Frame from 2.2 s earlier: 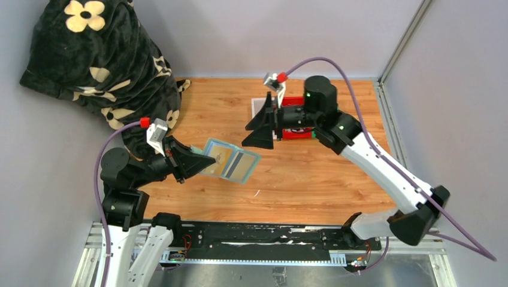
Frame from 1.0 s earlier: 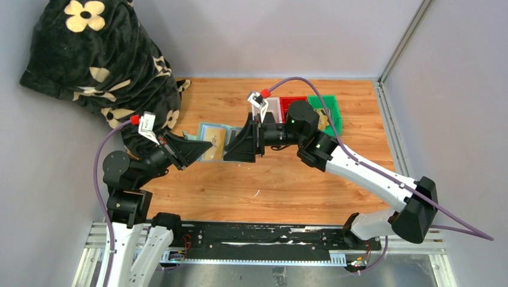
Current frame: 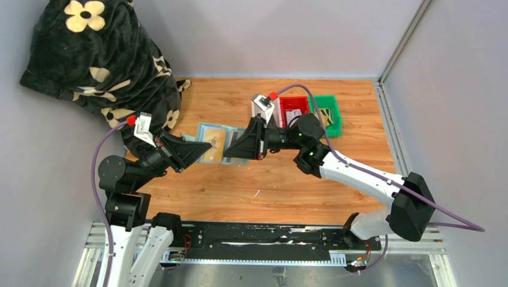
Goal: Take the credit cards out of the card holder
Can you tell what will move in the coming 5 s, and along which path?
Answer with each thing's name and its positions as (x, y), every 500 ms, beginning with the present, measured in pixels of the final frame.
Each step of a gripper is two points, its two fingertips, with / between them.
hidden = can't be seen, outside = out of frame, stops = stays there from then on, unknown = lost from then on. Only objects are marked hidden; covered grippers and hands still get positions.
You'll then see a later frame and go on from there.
light blue-green card holder: (222, 144) (221, 143) (219, 142) (216, 139) (216, 139) (219, 144) (220, 146) (218, 144) (213, 140) stops
robot's right gripper: (224, 154)/(224, 154) (223, 154)/(221, 150) (220, 153)/(219, 149) (216, 147)/(215, 146) (214, 144)/(214, 144) (224, 152)/(224, 152) (223, 156)/(223, 153) (218, 156)/(218, 153) (215, 153)/(213, 150) stops

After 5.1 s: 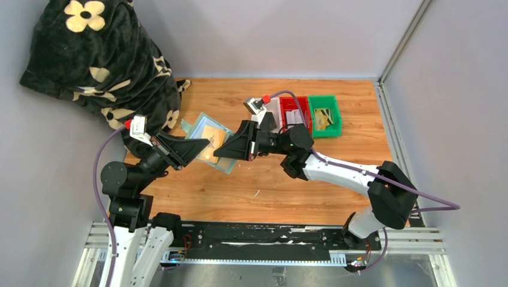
light blue-green card holder: (213, 143) (213, 142) (213, 141) (213, 140) (213, 140) (213, 139) (214, 141) (228, 162) (238, 165) (233, 159) (232, 159)
gold credit card: (211, 144) (213, 145) (216, 145) (218, 146) (242, 132) (266, 117) (291, 105) (319, 117) stops
robot's left gripper: (207, 139)/(208, 139) (208, 139)/(209, 139) (209, 140)/(209, 140) (206, 137)/(207, 137) (205, 136)/(206, 136) (202, 131)/(202, 131) (209, 137)/(209, 137) (229, 155)/(229, 155) (243, 158)/(244, 159) (237, 147)/(239, 148) (233, 166)/(236, 175)
robot's right gripper: (214, 153)/(214, 153) (216, 154)/(216, 154) (218, 155)/(218, 155) (221, 156)/(221, 155) (220, 152)/(220, 152) (237, 149)/(237, 149) (293, 107)/(293, 107) (322, 111)/(322, 111) (323, 118)/(323, 118) (317, 121)/(330, 121) (315, 125)/(332, 127)

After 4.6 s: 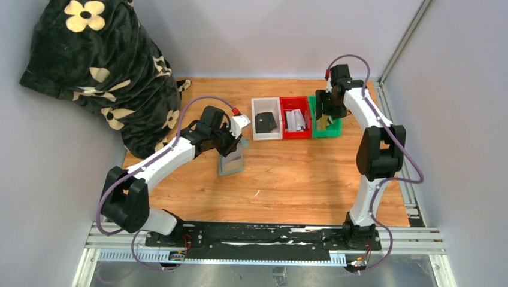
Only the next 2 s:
robot's left gripper: (236, 146)/(238, 148) (231, 168)/(234, 177) (194, 140)/(211, 152) (180, 143)/(200, 147) (177, 144)/(198, 146)
robot's right gripper: (317, 118)/(332, 118) (316, 132)/(333, 133) (339, 153)/(360, 158) (351, 151)/(371, 160) (347, 148)/(368, 155)

